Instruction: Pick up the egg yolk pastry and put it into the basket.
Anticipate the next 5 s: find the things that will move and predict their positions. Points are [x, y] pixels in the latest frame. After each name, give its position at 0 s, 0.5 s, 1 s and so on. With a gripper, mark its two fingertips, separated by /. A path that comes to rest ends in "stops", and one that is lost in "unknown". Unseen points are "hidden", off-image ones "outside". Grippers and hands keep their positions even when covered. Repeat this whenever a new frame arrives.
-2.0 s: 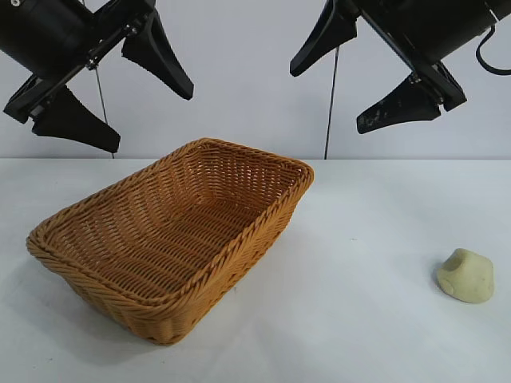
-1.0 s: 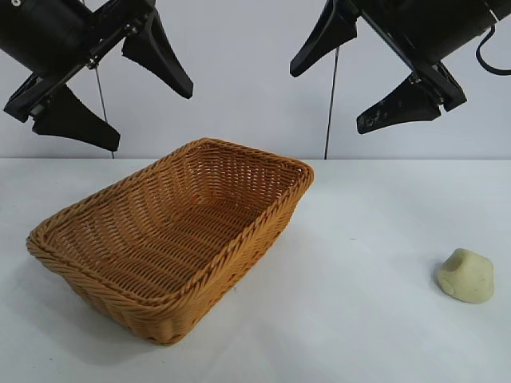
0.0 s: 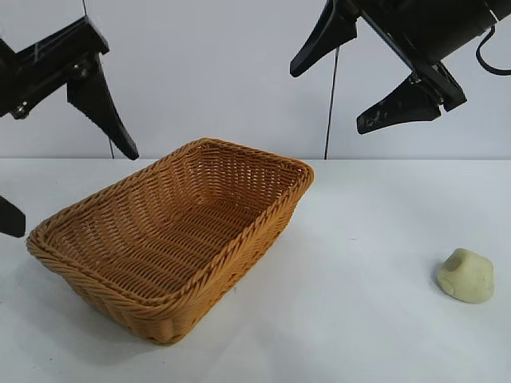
brown wicker basket: [171, 238] [171, 238] [171, 238] [171, 238] [178, 234] [183, 197] [205, 207] [220, 238] [222, 242] stops
robot's left gripper: [51, 212]/[122, 167] [19, 245]/[85, 196] [72, 302]/[125, 255] [89, 317]/[133, 274] [104, 301]/[110, 295] [73, 234]/[80, 229] [104, 210]/[110, 208] [120, 244]/[126, 243] [122, 247]/[130, 245] [104, 247]/[152, 233] [77, 162]/[127, 156]

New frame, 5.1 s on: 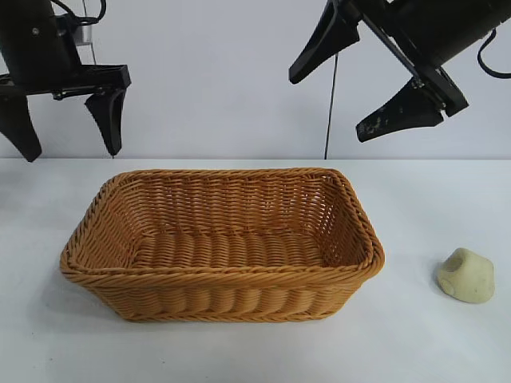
robot's left gripper: [59, 158]/[110, 155] outside/[29, 152] outside outside outside stops
robot's right gripper: [302, 96]/[344, 133] [302, 96]/[344, 133] [302, 96]/[344, 133] [302, 96]/[344, 133] [302, 96]/[344, 133] [302, 96]/[344, 133] [302, 96]/[344, 133] [357, 120]/[409, 140] [455, 137]/outside [474, 210]/outside [446, 263]/[502, 268]

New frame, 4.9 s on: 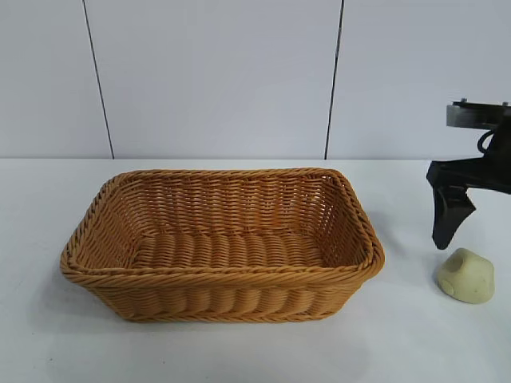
pale yellow egg yolk pastry: [465, 276] [468, 274] [471, 263] [432, 196] [365, 163] [299, 133] [248, 191] [238, 233] [236, 243] stops
robot's right gripper: [454, 253]/outside [439, 289]/[491, 294] [460, 283]/[472, 285] [460, 177]/[472, 178] [407, 139]/[418, 140] [282, 146]/[293, 146] [236, 205]/[247, 205] [229, 244]/[239, 243] [212, 245]/[260, 240] [209, 148]/[260, 144] [308, 126]/[355, 123]

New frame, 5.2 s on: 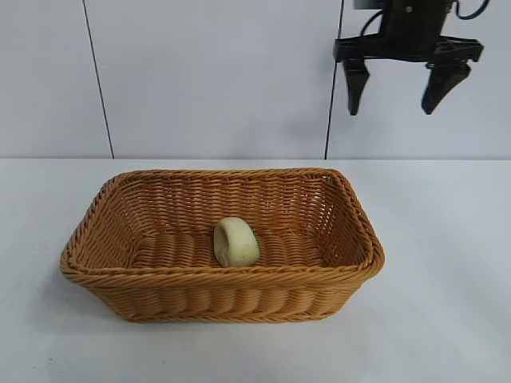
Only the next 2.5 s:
robot's right gripper: [365, 119]/[412, 118] [422, 117]/[471, 117] [461, 136]/outside outside outside outside

